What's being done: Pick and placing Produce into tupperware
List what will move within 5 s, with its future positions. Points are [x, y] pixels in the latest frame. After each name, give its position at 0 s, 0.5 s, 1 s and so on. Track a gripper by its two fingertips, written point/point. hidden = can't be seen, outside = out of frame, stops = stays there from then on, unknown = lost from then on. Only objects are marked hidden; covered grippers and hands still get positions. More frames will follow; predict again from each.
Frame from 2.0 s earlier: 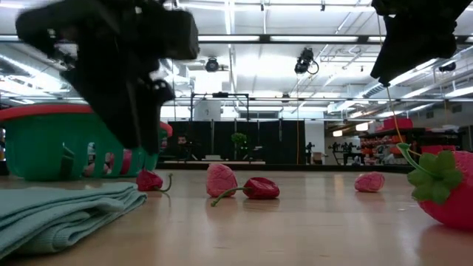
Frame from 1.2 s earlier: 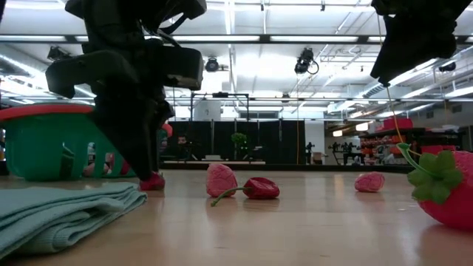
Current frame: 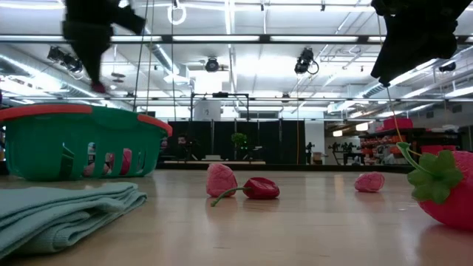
red toy fruit: hidden hidden hidden hidden hidden hidden hidden hidden [298, 106] [184, 58] [121, 81]
robot's left gripper: [96, 83]/[96, 83] [95, 110]/[96, 109] [117, 102]/[119, 97] [164, 20]/[164, 7] [168, 33]/[167, 22] [174, 41]/[175, 31] [175, 41]/[175, 31] [176, 39]/[177, 29] outside outside outside
robot's right gripper: [373, 77]/[380, 83] [372, 76]/[379, 82] [368, 50]/[371, 66] outside outside outside outside [450, 163]/[449, 163] [303, 68]/[303, 68] [206, 29]/[206, 29] [124, 78]/[124, 78]

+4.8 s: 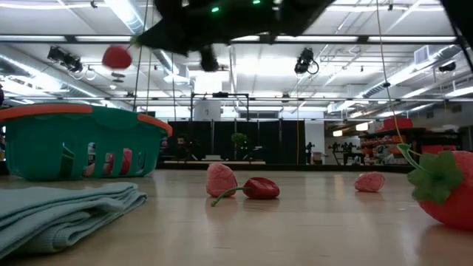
red toy fruit: [117, 57] [126, 118] [124, 159] [119, 162] stops
pink strawberry: [221, 180] [221, 180] [221, 180] [221, 180] [221, 180] [221, 180] [224, 153] hidden hidden hidden hidden
robot's left gripper: outside outside outside [185, 8]/[184, 4] [197, 106]/[182, 101] [223, 165]/[206, 165] [224, 186]/[221, 187] [164, 90]/[164, 90] [101, 81]/[102, 80] [97, 111]/[99, 111] [152, 58]/[153, 48]
robot's right gripper: [141, 40]/[141, 40] [117, 101]/[119, 102] [171, 82]/[178, 87] [294, 19]/[295, 27] [354, 45]/[350, 53] [350, 52]/[346, 60] [350, 52]/[346, 59] [350, 51]/[346, 59] [344, 50]/[341, 57] [338, 53]/[333, 57] [365, 126]/[354, 127]

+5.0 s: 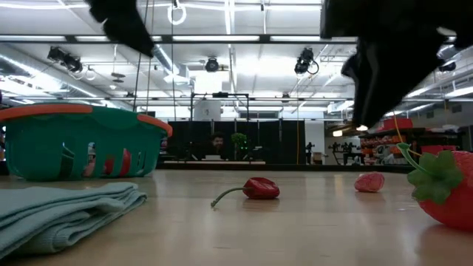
small pink strawberry: [370, 183] [370, 183] [290, 132] [210, 82] [130, 77] hidden hidden hidden hidden hidden hidden
robot's left gripper: [152, 58]/[153, 48] [167, 42]/[167, 32] [167, 42]/[167, 33] [170, 36]/[172, 32] outside outside outside [190, 62]/[189, 57] [243, 117]/[247, 106] [248, 155]/[254, 146] [246, 172]/[253, 168]
robot's right gripper: [365, 126]/[354, 127] [382, 190]/[365, 181] [352, 188]/[348, 182] [216, 106]/[218, 107] [127, 61]/[130, 64] [109, 104]/[117, 107] [193, 76]/[200, 81] [298, 11]/[304, 16] [342, 44]/[349, 47] [344, 65]/[351, 68] [338, 61]/[346, 65]

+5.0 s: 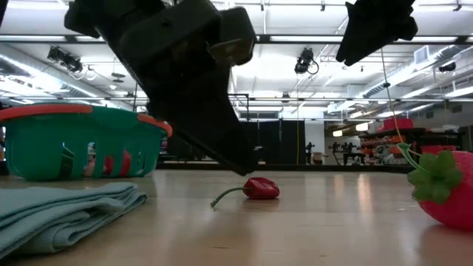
dark red long-stemmed pepper: [258, 189] [258, 189] [211, 69] hidden hidden hidden hidden hidden hidden hidden hidden
robot's left gripper: [246, 172]/[253, 168] [251, 193]/[257, 195] [211, 76]/[211, 76] [108, 72]/[109, 72] [100, 114]/[102, 115] [159, 56]/[160, 46] [168, 73]/[170, 67] [176, 79]/[178, 73] [185, 70]/[188, 62] stops
robot's right gripper: [338, 61]/[346, 65] [338, 61]/[346, 65] [339, 62]/[347, 66] [340, 62]/[348, 66] [342, 61]/[347, 67] [370, 67]/[352, 84] [399, 94]/[364, 115] [427, 153]/[380, 165] [374, 200]/[370, 199] [369, 58]/[362, 66] outside

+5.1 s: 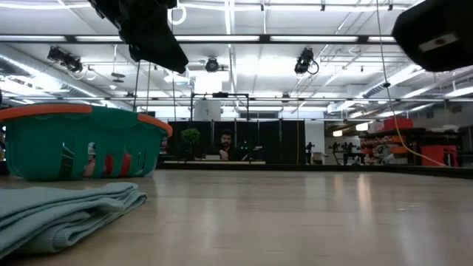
red toy fruit: [117, 163] [117, 163] [117, 163] [117, 163] [117, 163] [117, 163] [117, 163] [121, 163] [126, 163] stops
red strawberry with green leaves: hidden hidden hidden [458, 171] [304, 125] [190, 104] [133, 110] [114, 130] [103, 152] [97, 166] [97, 166]
robot's left gripper: [185, 70]/[188, 62] [185, 70]/[188, 62] [185, 69]/[188, 62] [185, 69]/[188, 62] [198, 36]/[201, 30] outside outside outside outside outside [127, 34]/[128, 31]
robot's right gripper: outside outside outside [461, 179]/[458, 179] [267, 121]/[267, 120] [188, 48]/[188, 48] [108, 78]/[108, 78] [105, 101]/[109, 102] [164, 63]/[170, 69] outside outside/[381, 5]

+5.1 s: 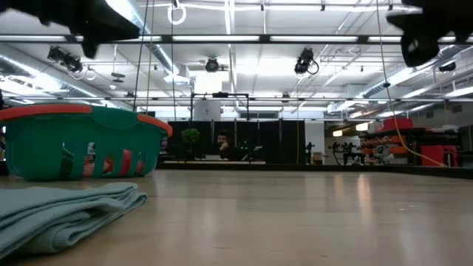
robot's left gripper: [138, 34]/[138, 30] [136, 50]/[136, 49] [123, 51]/[123, 50] [125, 67]/[124, 66] [125, 63]/[125, 61] stops
robot's right gripper: outside/[386, 16] [417, 3]/[399, 20] [425, 13]/[407, 28] [424, 19]/[407, 33] [445, 1]/[418, 16] [389, 33]/[375, 44] [385, 21]/[373, 33] [388, 22]/[376, 33] [393, 16]/[379, 29] [389, 33]/[375, 44] [387, 46]/[374, 56]

